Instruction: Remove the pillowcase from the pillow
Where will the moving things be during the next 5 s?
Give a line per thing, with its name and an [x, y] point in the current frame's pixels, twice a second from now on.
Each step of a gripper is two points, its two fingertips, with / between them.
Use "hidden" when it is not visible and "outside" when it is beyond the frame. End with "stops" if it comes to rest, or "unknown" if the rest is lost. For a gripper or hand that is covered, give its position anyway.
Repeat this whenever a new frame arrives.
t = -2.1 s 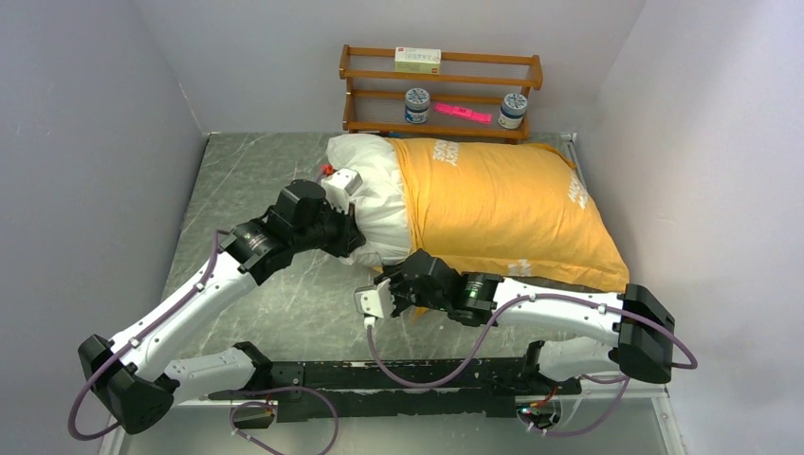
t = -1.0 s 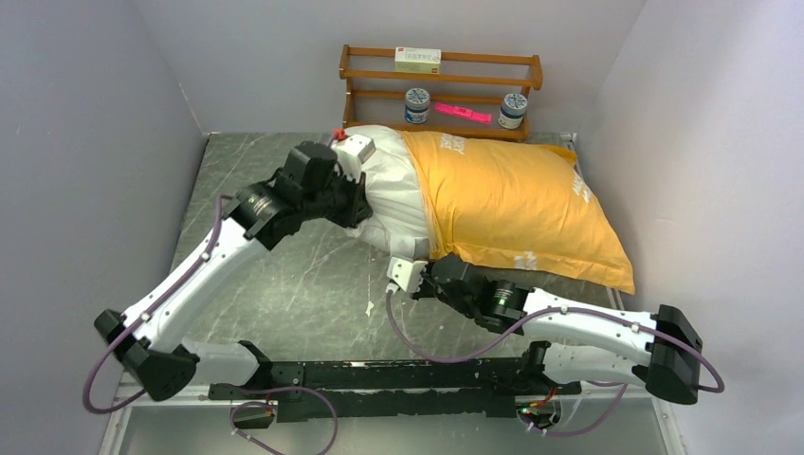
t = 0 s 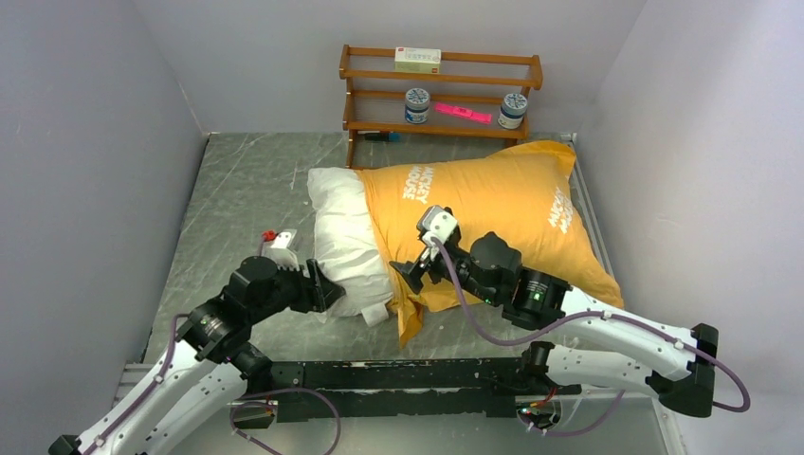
white pillow: [451, 234] [451, 235] [451, 235] [452, 236] [454, 239] [454, 244] [452, 249] [446, 251] [471, 238] [477, 236] [477, 236]
orange pillowcase: [484, 227] [481, 228] [480, 229] [480, 230] [480, 234] [482, 237] [485, 239] [493, 242] [511, 243] stops
robot's left gripper: [324, 287]/[344, 289] [321, 223]/[355, 224] [316, 187]/[348, 181] [338, 202]/[362, 196] [345, 224]/[362, 221] [356, 229]/[357, 229] [342, 234]/[342, 234] [329, 237]/[330, 236] [296, 211]/[301, 210] [315, 165]/[349, 162] [345, 164]/[371, 155]
robot's right gripper: [390, 260]/[415, 227] [382, 229]/[418, 204] [379, 218]/[416, 203] [362, 195]/[399, 182] [356, 192]/[392, 180] [366, 204]/[393, 191] [400, 192]/[400, 192] [422, 187]/[422, 187] [459, 160]/[459, 160] [427, 174]/[427, 174] [418, 180]/[418, 180]

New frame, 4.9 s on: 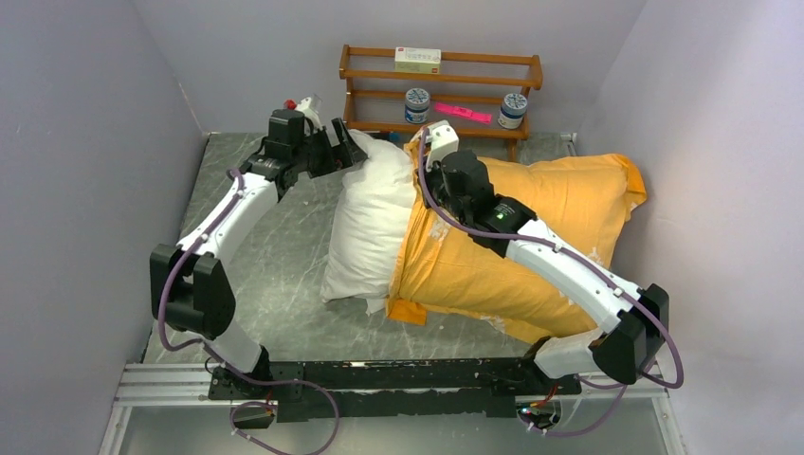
white pillow: [477, 236] [477, 236] [477, 238] [475, 243] [473, 247] [467, 248] [453, 245] [442, 242] [436, 238] [433, 230] [430, 222]
orange pillowcase: [516, 243] [516, 243] [516, 243] [516, 247] [513, 250] [506, 248] [491, 243] [478, 239] [471, 235] [469, 228] [466, 221]
robot's left gripper: [339, 165]/[367, 156] [361, 158]/[382, 152] [372, 169]/[372, 170] [361, 187]/[362, 187] [354, 196]/[354, 196] [336, 202]/[336, 202] [303, 204]/[304, 204] [309, 181]/[310, 180] [285, 171]/[315, 170] [276, 204]/[314, 210] [293, 253]/[325, 260]
robot's right gripper: [418, 180]/[418, 180] [417, 182]/[417, 181] [417, 182]/[419, 182] [386, 162]/[420, 150] [379, 173]/[401, 166] [413, 168]/[414, 168] [410, 166]/[411, 166] [406, 158]/[407, 157] [409, 145]/[435, 139] [387, 213]/[420, 199] [363, 284]/[398, 266]

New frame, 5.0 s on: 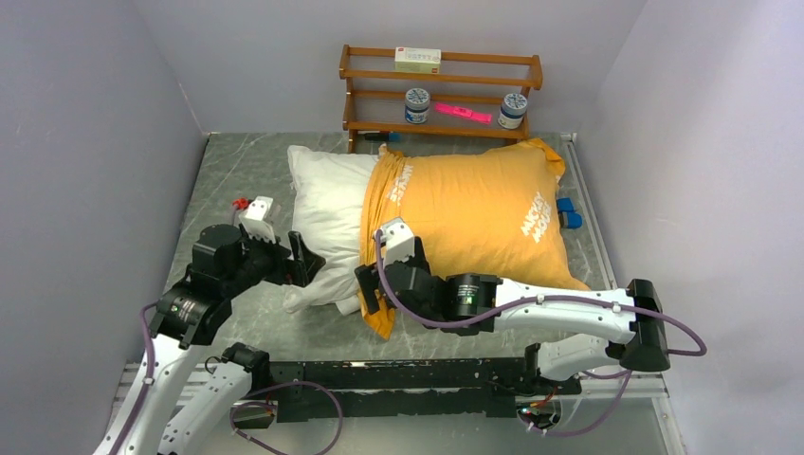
orange pillowcase: [466, 221] [465, 220] [468, 219] [471, 219] [473, 219] [481, 218] [493, 217] [496, 218] [490, 222] stops
robot's left gripper: [292, 252]/[324, 259] [300, 272]/[330, 275] [307, 271]/[336, 274] [323, 257]/[355, 268] [331, 256]/[363, 269] [345, 254]/[345, 254] [342, 231]/[342, 231] [337, 234]/[338, 234] [334, 281]/[339, 282] [328, 238]/[353, 244] [330, 197]/[365, 201]
robot's right gripper: [363, 283]/[398, 265] [360, 284]/[392, 270] [380, 264]/[387, 261] [387, 259]/[387, 259] [388, 260]/[388, 260] [399, 258]/[399, 258] [432, 243]/[432, 243] [448, 239]/[449, 239] [435, 277]/[440, 275] [413, 256]/[442, 238] [404, 216]/[440, 200]

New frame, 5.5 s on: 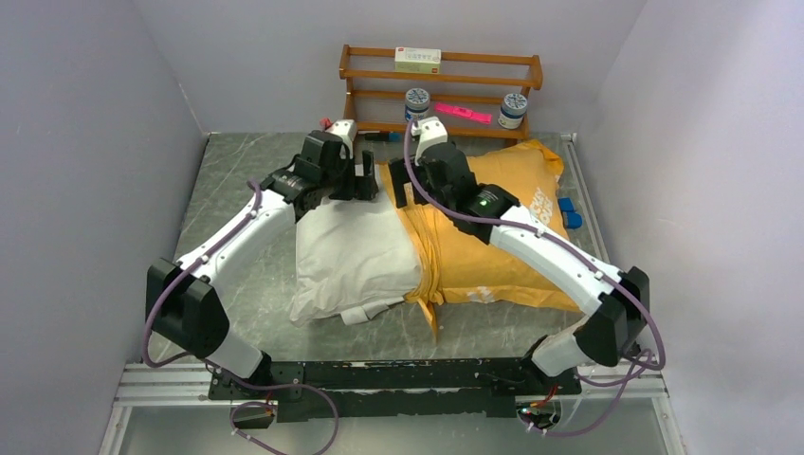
white pillow: [433, 234] [432, 239] [432, 244] [434, 246] [435, 248] [435, 248] [436, 249] [436, 249] [428, 255] [417, 262] [416, 263]
orange pillowcase: [487, 229] [489, 232] [490, 234] [502, 237] [509, 239] [509, 239] [510, 239] [510, 239] [503, 233] [496, 226] [492, 226]
robot's left gripper: [344, 187]/[377, 189] [359, 206]/[366, 207] [358, 216]/[358, 216] [345, 228]/[345, 228] [335, 244]/[338, 245] [343, 175]/[376, 191] [378, 163]/[402, 185] [390, 194]/[401, 212] [384, 221]/[384, 221] [376, 231]/[376, 231] [376, 233]/[376, 234]
robot's right gripper: [395, 186]/[430, 174] [385, 196]/[417, 183] [405, 192]/[416, 188] [441, 184]/[441, 183] [450, 187]/[451, 187] [441, 191]/[442, 191] [436, 196]/[436, 196] [441, 195]/[441, 195] [459, 194]/[459, 194] [437, 195]/[450, 189] [384, 181]/[410, 164]

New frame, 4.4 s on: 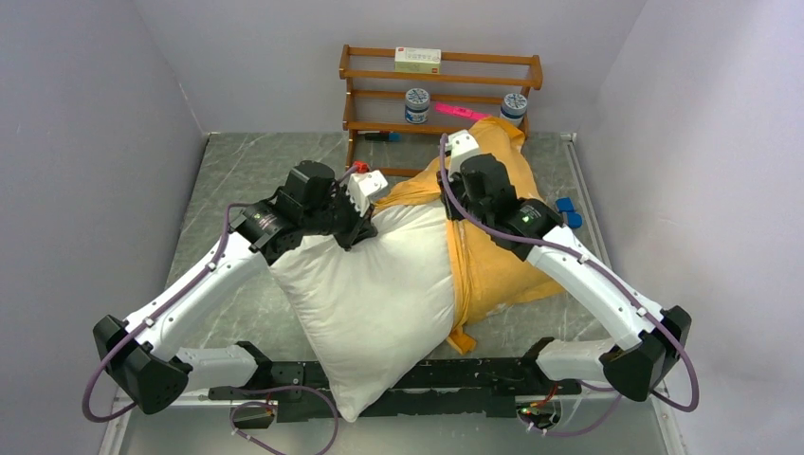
white pillow: [417, 261] [416, 262] [415, 263] [415, 262] [414, 257] [408, 251] [408, 244] [407, 241] stops
orange pillowcase: [496, 226] [493, 226] [489, 226] [491, 230] [492, 239] [481, 244] [478, 241] [477, 239] stops
robot's left gripper: [376, 231]/[376, 232] [376, 233]/[376, 234] [375, 234]/[376, 234] [372, 225]/[372, 226] [357, 204]/[358, 205] [342, 192]/[342, 192] [323, 176]/[339, 183] [315, 182]/[347, 202] [330, 227]/[355, 257] [341, 247]/[359, 283] [346, 249]/[364, 285]
robot's right gripper: [442, 196]/[451, 193] [389, 179]/[416, 162] [372, 211]/[390, 196] [416, 189]/[417, 188] [453, 173]/[454, 173] [445, 170]/[445, 169] [434, 160]/[449, 157] [414, 178]/[443, 167] [406, 246]/[440, 232] [397, 304]/[428, 290] [393, 295]/[422, 286]

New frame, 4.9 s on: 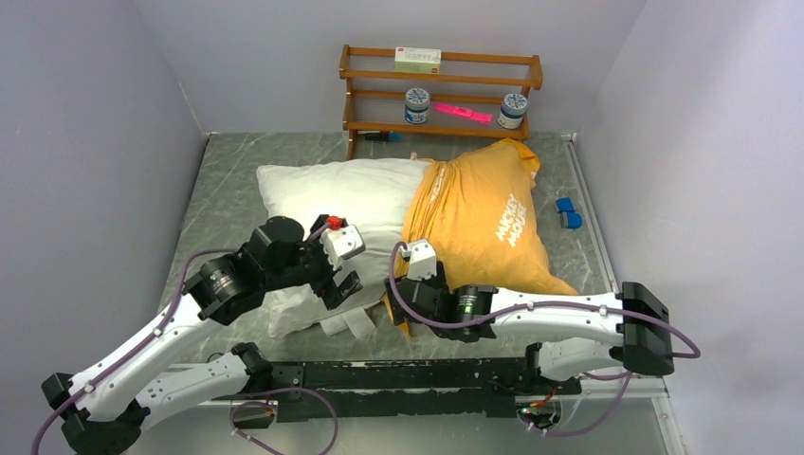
white pillow: [406, 239] [405, 235] [405, 233] [405, 230] [406, 228] [406, 225] [407, 219] [406, 218] [404, 220] [404, 218] [397, 217]
orange pillowcase: [476, 234] [477, 229] [482, 227] [485, 225] [488, 224] [489, 223] [492, 219] [489, 221] [486, 224] [485, 223] [483, 217]
robot's left gripper: [344, 249]/[362, 286] [350, 251]/[368, 287] [360, 251]/[378, 288] [373, 252]/[386, 292] [378, 245]/[389, 281] [379, 257]/[379, 258] [365, 243]/[365, 243] [355, 231]/[356, 231] [360, 236]/[360, 236] [359, 236]/[359, 237] [342, 218]/[342, 218]
robot's right gripper: [394, 301]/[423, 291] [404, 279]/[418, 275] [416, 272]/[416, 271] [417, 269]/[418, 269] [419, 268]/[419, 268] [424, 266]/[424, 266] [443, 256]/[443, 256] [444, 247]/[447, 245] [412, 274]/[438, 261] [404, 279]/[429, 270] [430, 250]/[431, 250]

